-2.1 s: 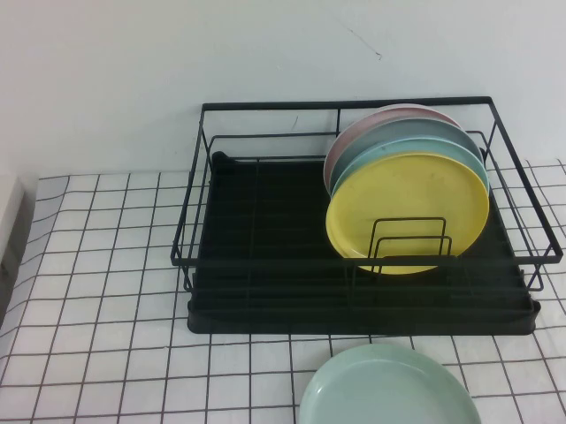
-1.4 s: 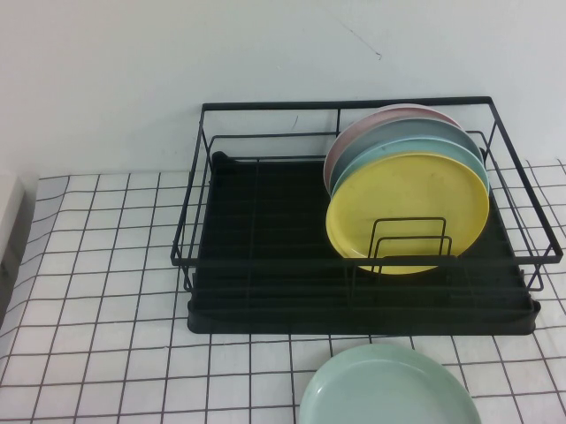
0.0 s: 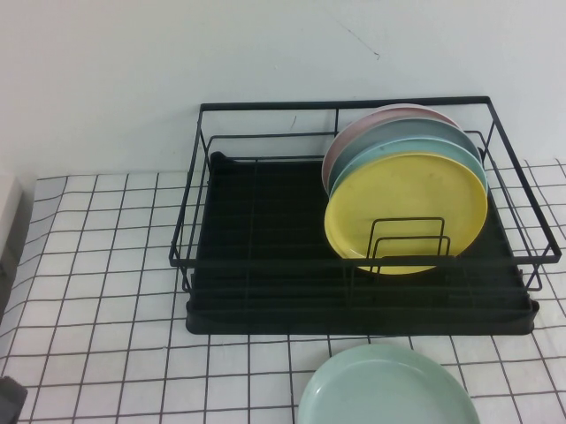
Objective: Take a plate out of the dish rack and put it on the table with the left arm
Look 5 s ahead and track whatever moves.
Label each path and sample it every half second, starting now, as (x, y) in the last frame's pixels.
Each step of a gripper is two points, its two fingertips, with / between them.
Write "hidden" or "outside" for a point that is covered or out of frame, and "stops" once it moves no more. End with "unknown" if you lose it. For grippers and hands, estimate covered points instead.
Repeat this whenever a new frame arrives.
yellow plate: (407, 213) (407, 213) (407, 213) (407, 213) (407, 213) (407, 213) (407, 213) (408, 213) (410, 213) (411, 212) (421, 144)
robot's left gripper: (1, 381)/(1, 380) (120, 241)/(120, 241) (280, 177)/(280, 177) (338, 163)/(347, 182) (353, 151)/(365, 175) (357, 159)/(367, 179) (368, 143)/(375, 165) (366, 152)/(374, 173) (369, 167)/(376, 187) (372, 172)/(376, 180) (380, 84)/(383, 90)

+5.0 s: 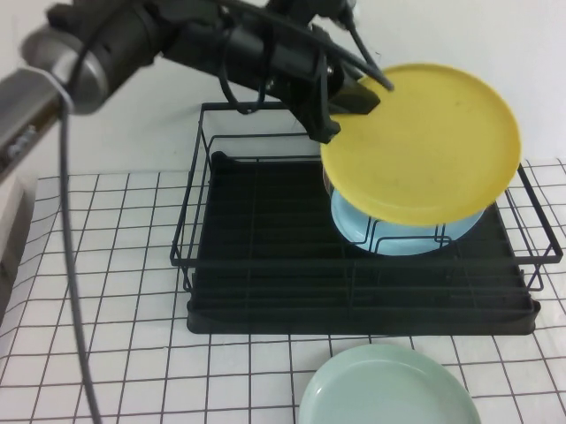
yellow plate: (421, 144) (426, 151) (418, 240) (410, 330) (402, 403) (393, 412) (392, 417) stops
robot's left gripper: (380, 84)/(383, 90) (362, 88)/(368, 91) (392, 313)/(399, 318) (369, 337)/(376, 340) (351, 358)/(358, 360) (336, 352)/(360, 360) (294, 287)/(339, 305) (229, 291)/(230, 291) (158, 419)/(158, 419) (46, 307)/(46, 307) outside

